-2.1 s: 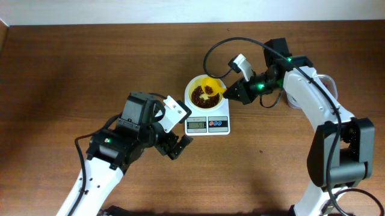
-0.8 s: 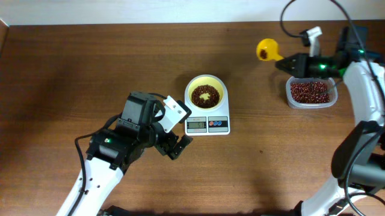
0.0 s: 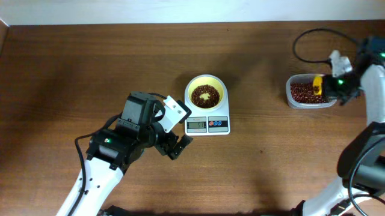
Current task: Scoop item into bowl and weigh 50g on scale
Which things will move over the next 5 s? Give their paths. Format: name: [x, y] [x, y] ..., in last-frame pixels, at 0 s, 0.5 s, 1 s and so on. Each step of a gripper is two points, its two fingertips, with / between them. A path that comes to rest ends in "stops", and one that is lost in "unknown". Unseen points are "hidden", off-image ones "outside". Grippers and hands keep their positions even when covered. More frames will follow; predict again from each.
yellow measuring scoop: [319, 86] [308, 81] [267, 67] [223, 76] [211, 86] [210, 87] [208, 90] [207, 91] [205, 91] [211, 88] [214, 88]
robot's right gripper: [323, 94]/[323, 94] [315, 91]/[315, 91] [280, 69]/[280, 69] [220, 86]/[220, 86] [217, 92]/[217, 92] [220, 96]/[220, 96] [218, 97]/[218, 97] [218, 99]/[218, 98] [215, 99]/[215, 99] [220, 95]/[220, 95] [220, 95]/[220, 95]

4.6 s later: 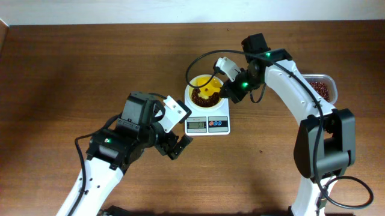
yellow measuring scoop: [213, 88] [214, 88] [209, 92] [206, 93] [211, 87] [212, 85] [213, 84] [215, 82] [215, 85] [214, 85] [211, 86]
robot's right gripper: [220, 95]/[220, 95] [220, 95]/[220, 95] [222, 96]/[222, 96] [214, 104]/[214, 104] [224, 96]/[224, 96] [222, 92]/[222, 92] [228, 90]/[228, 90] [226, 89]/[226, 89] [225, 93]/[225, 93] [224, 94]/[224, 94] [221, 92]/[221, 92]

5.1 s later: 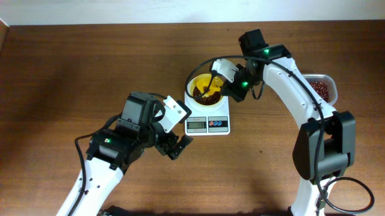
yellow measuring scoop: [210, 86] [212, 84] [212, 84] [212, 82] [212, 80] [212, 80] [212, 80] [238, 59] [263, 39] [342, 68] [336, 71]
robot's right gripper: [222, 93]/[222, 93] [224, 90]/[224, 90] [224, 89]/[224, 89] [224, 89]/[224, 89] [223, 87]/[223, 87] [223, 86]/[223, 86] [223, 86]/[223, 86] [220, 92]/[220, 92] [268, 52]/[268, 52] [343, 78]/[343, 78] [341, 82]/[341, 82]

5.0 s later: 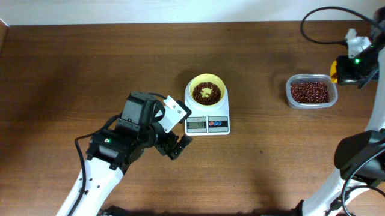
yellow measuring scoop: [336, 71] [324, 79] [311, 87] [305, 93] [303, 97] stops
robot's right gripper: [341, 82]/[341, 82] [334, 74]/[334, 74] [301, 87]/[302, 87] [293, 84]/[313, 99] [295, 94]/[322, 107] [309, 78]/[342, 84] [314, 71]/[348, 74] stops

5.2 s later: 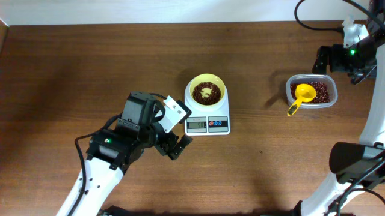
robot's left gripper: [169, 118]/[191, 140] [169, 118]/[191, 140] [169, 118]/[191, 140] [169, 118]/[191, 140] [169, 118]/[191, 140] [169, 118]/[191, 140] [162, 126]/[185, 147] [128, 119]/[160, 132] [114, 131]/[145, 132] stops
robot's right gripper: [314, 71]/[348, 74] [314, 71]/[348, 74] [314, 71]/[348, 74] [314, 71]/[348, 74] [314, 71]/[348, 74] [314, 71]/[348, 74] [314, 71]/[348, 74] [314, 70]/[348, 74] [314, 70]/[349, 74] [314, 70]/[349, 74] [315, 59]/[350, 62]

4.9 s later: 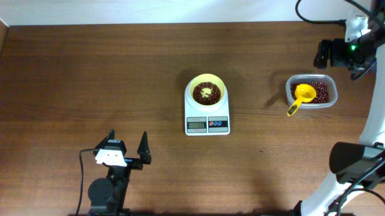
robot's right gripper: [315, 62]/[350, 65] [298, 42]/[332, 41] [292, 46]/[326, 41] [292, 68]/[329, 62] [286, 101]/[323, 95] [282, 123]/[317, 119] [289, 127]/[323, 129] [290, 128]/[322, 131] [285, 129]/[318, 130] stops

